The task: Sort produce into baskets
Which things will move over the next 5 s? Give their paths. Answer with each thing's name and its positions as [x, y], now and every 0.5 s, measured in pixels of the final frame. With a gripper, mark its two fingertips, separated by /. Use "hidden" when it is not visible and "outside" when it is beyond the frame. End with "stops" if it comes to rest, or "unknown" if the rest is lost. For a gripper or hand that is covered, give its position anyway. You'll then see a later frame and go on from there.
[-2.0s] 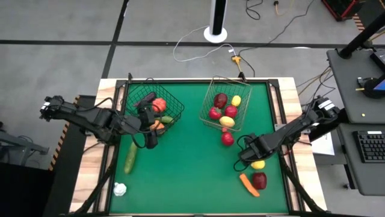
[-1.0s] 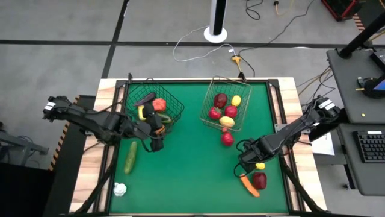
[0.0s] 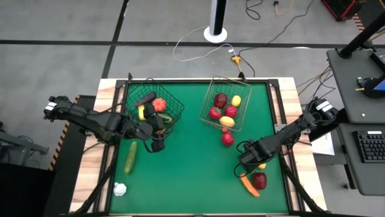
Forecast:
yellow lemon: [259, 164] hidden [244, 115] hidden hidden hidden [231, 95] stops
green cucumber: [131, 157] [131, 157] [131, 157] [131, 157] [131, 157] [131, 157] [131, 157] [131, 157] [131, 158] [145, 153] [150, 120]
left gripper: [156, 119]/[163, 132] [161, 127]/[166, 142] [165, 135]/[169, 150] [162, 137]/[168, 151] [149, 143]/[158, 155] [135, 148]/[149, 159] [126, 153]/[142, 161] [126, 154]/[139, 160] [127, 155]/[136, 159] [141, 149]/[150, 155] [146, 117]/[155, 124]
right gripper: [261, 159]/[257, 169] [256, 139]/[252, 149] [243, 106]/[239, 116] [232, 92]/[227, 102] [232, 92]/[226, 103] [231, 93]/[225, 105] [230, 98]/[223, 110] [229, 102]/[222, 115] [229, 105]/[222, 117] stops

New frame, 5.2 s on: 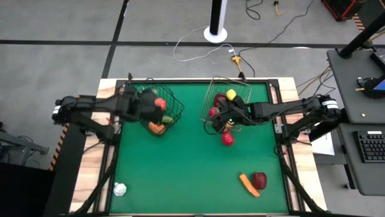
green cucumber: [149, 101] [149, 106] [151, 110] [153, 113] [154, 115] stops
left gripper: [145, 98]/[153, 104] [147, 102]/[153, 109] [147, 104]/[155, 114] [151, 113]/[162, 123] [158, 126]/[169, 132] [164, 138]/[176, 140] [159, 139]/[169, 148] [151, 139]/[159, 150] [148, 137]/[153, 150] [146, 134]/[151, 148] [145, 133]/[150, 147]
right gripper: [229, 106]/[222, 119] [230, 107]/[222, 120] [230, 108]/[223, 121] [230, 116]/[224, 129] [231, 126]/[226, 139] [232, 135]/[227, 149] [228, 137]/[223, 151] [224, 139]/[220, 154] [223, 143]/[220, 158] [226, 141]/[220, 155] [231, 134]/[220, 145]

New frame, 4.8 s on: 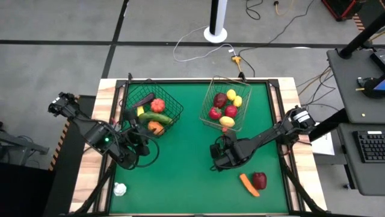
round red fruit: [227, 139] [226, 139] [225, 139] [221, 143] [216, 119] [221, 99] [219, 104] [223, 106] stops
left gripper: [145, 133]/[150, 147] [145, 133]/[150, 147] [145, 133]/[150, 147] [145, 133]/[150, 147] [145, 133]/[150, 147] [145, 133]/[150, 146] [147, 130]/[156, 137] [156, 141]/[161, 155] [158, 141]/[164, 153] [163, 143]/[169, 156] [164, 144]/[169, 157]
right gripper: [230, 134]/[220, 145] [231, 134]/[220, 144] [230, 134]/[220, 144] [225, 138]/[216, 148] [220, 114]/[212, 124] [225, 95]/[218, 105] [219, 93]/[221, 112] [226, 105]/[221, 119] [234, 156]/[227, 170] [248, 178]/[237, 190] [252, 180]/[241, 189]

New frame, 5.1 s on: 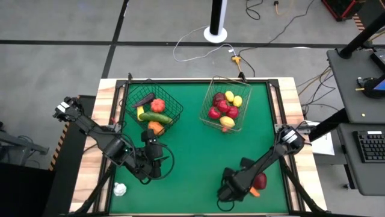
orange carrot: [249, 185] [250, 186] hidden [192, 168] [185, 166] [181, 157] [163, 122] hidden hidden [144, 110] [144, 110]
left gripper: [164, 144]/[170, 157] [168, 143]/[171, 155] [176, 150]/[177, 161] [187, 162]/[186, 173] [186, 164]/[189, 177] [181, 154]/[182, 165] [162, 121]/[164, 129] [148, 102]/[152, 112] [145, 103]/[150, 116] [159, 122]/[164, 136] [170, 133]/[173, 146]
right gripper: [253, 180]/[242, 189] [251, 182]/[245, 187] [236, 173]/[231, 179] [198, 166]/[197, 173] [184, 163]/[183, 171] [192, 146]/[187, 160] [200, 136]/[192, 152] [203, 136]/[196, 152] [204, 139]/[198, 155] [226, 156]/[220, 170] [252, 171]/[244, 184]

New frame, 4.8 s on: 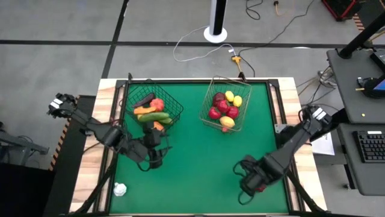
dark red apple: [257, 183] [257, 183] hidden hidden [217, 140] hidden [233, 100] hidden hidden hidden hidden
left gripper: [170, 134]/[173, 147] [170, 132]/[173, 144] [170, 132]/[174, 145] [171, 136]/[174, 149] [170, 150]/[173, 162] [162, 160]/[165, 172] [153, 164]/[159, 176] [133, 175]/[144, 187] [118, 183]/[131, 196] [115, 184]/[129, 195] [114, 185]/[127, 195]
right gripper: [247, 168]/[240, 182] [260, 175]/[249, 187] [258, 175]/[248, 186] [251, 168]/[242, 179] [220, 134]/[212, 146] [229, 93]/[223, 105] [235, 93]/[229, 107] [232, 94]/[226, 108] [229, 95]/[223, 110] [226, 98]/[221, 113] [224, 100]/[219, 115]

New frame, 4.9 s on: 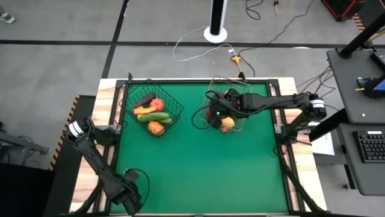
white garlic bulb: hidden hidden hidden [148, 190] [148, 170] [149, 138] [150, 105] [152, 103] [150, 97] stops
left gripper: [114, 185]/[127, 195] [115, 185]/[126, 194] [115, 186]/[125, 193] [136, 184]/[142, 194] [147, 165]/[151, 175] [148, 132]/[152, 143] [149, 100]/[152, 111] [150, 98]/[155, 108] [147, 93]/[153, 102] [146, 93]/[155, 102] [149, 92]/[160, 102]
right gripper: [224, 100]/[219, 115] [224, 101]/[219, 116] [224, 102]/[219, 117] [224, 104]/[219, 119] [223, 109]/[218, 124] [221, 116]/[216, 130] [219, 123]/[215, 137] [218, 120]/[214, 134] [217, 108]/[214, 122] [218, 95]/[214, 110] [219, 92]/[215, 107]

